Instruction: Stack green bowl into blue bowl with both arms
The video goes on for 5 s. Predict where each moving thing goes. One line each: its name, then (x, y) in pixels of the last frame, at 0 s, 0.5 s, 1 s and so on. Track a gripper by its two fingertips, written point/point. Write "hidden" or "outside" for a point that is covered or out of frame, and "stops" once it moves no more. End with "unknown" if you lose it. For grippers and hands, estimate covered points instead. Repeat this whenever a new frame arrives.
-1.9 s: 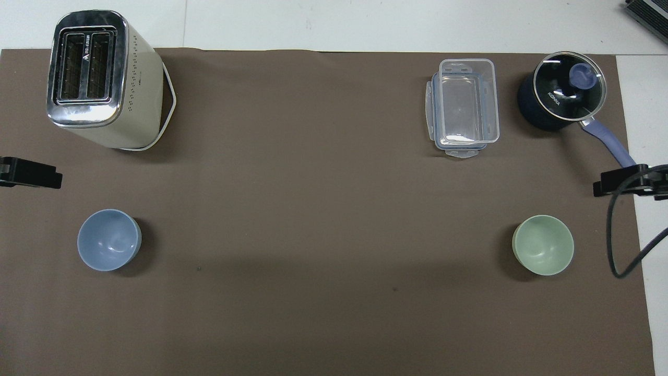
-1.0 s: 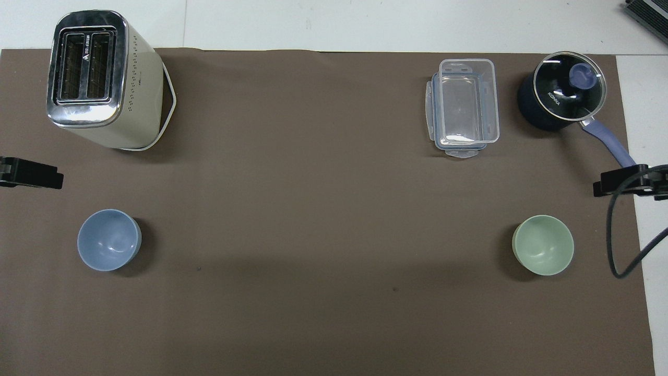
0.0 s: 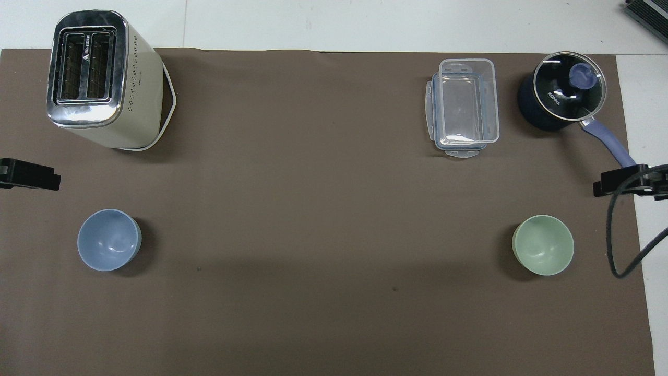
robot's left gripper: (51, 181)/outside (48, 181)/outside (46, 182)/outside (46, 182)/outside (46, 182)/outside (46, 182)/outside (47, 182)/outside (47, 183)/outside (47, 183)/outside (42, 183)/outside (31, 183)/outside

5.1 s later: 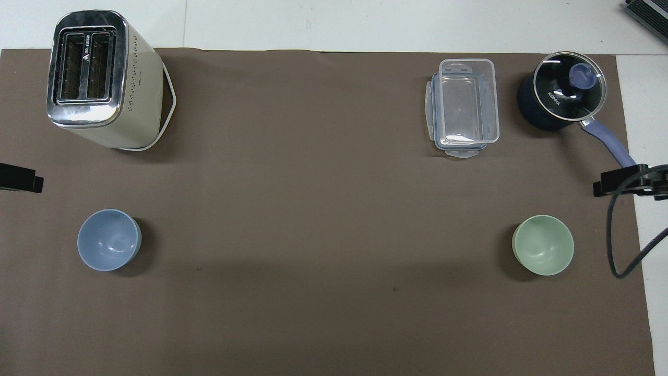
blue bowl: (110, 240) (110, 240) (110, 240) (110, 240) (110, 240) (110, 240) (110, 240) (109, 240) (105, 234) (118, 218) (206, 213)
robot's left gripper: (29, 183)/outside (34, 184)/outside (30, 185)/outside (37, 192)/outside (43, 218)/(13, 213) (69, 224)/(44, 218) (88, 231)/(63, 227) (95, 231)/(84, 229) (84, 228)/(83, 228) (94, 213)/(93, 213) (184, 211)/(182, 211)

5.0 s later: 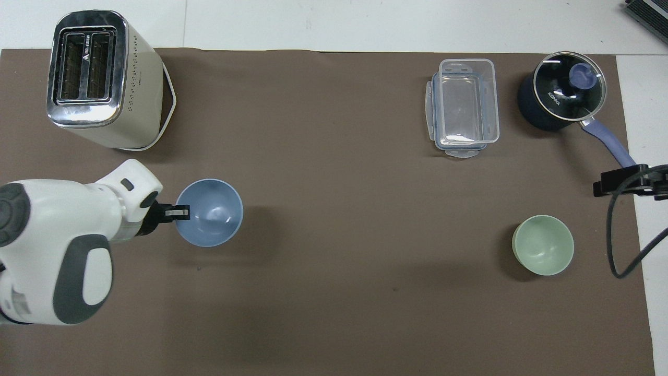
blue bowl: (209, 213) (305, 223) (335, 240) stops
robot's left gripper: (186, 211)/(184, 211) (274, 222)/(273, 222) (309, 237)/(308, 237) (326, 228)/(297, 227) (277, 196)/(235, 194) (149, 177)/(98, 170) (66, 159)/(6, 153) (57, 151)/outside (60, 170)/outside (54, 169)/outside (53, 169)/outside
robot's right gripper: (655, 193)/(598, 189) (655, 193)/(598, 189) (655, 193)/(598, 189) (655, 193)/(598, 190) (656, 189)/(599, 185) (641, 188)/(588, 188) (621, 200)/(577, 205) (596, 220)/(559, 229) (589, 233)/(554, 243) (570, 239)/(560, 242) (580, 226)/(579, 227)

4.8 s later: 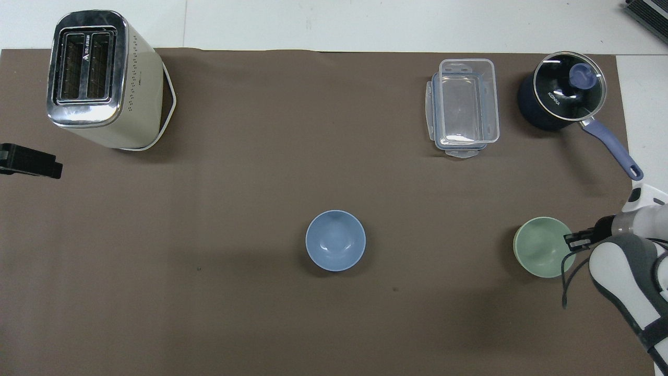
green bowl: (545, 248) (554, 242) (495, 209) (398, 222) (344, 238) (334, 243) stops
robot's right gripper: (571, 237)/(569, 237) (574, 206)/(572, 207) (499, 201)/(497, 201) (392, 222)/(391, 222) (360, 237)/(358, 238) (363, 238)/(361, 238) (363, 234)/(361, 234) (362, 234)/(361, 235) (365, 237)/(361, 238) (385, 217)/(351, 221) (465, 186)/(421, 184)

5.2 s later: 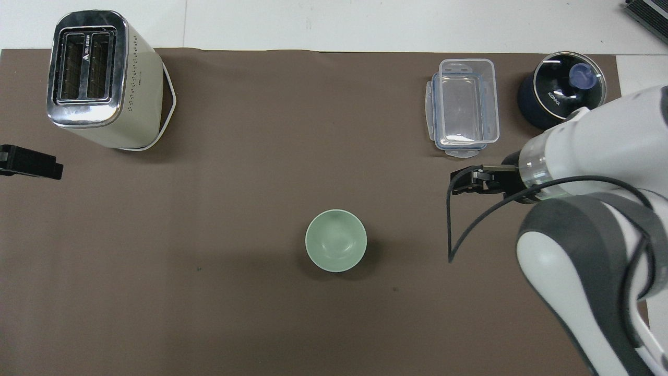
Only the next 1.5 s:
robot's right gripper: (503, 193)/(456, 188) (590, 200)/(539, 196) (664, 187)/(607, 184) outside/(610, 191)

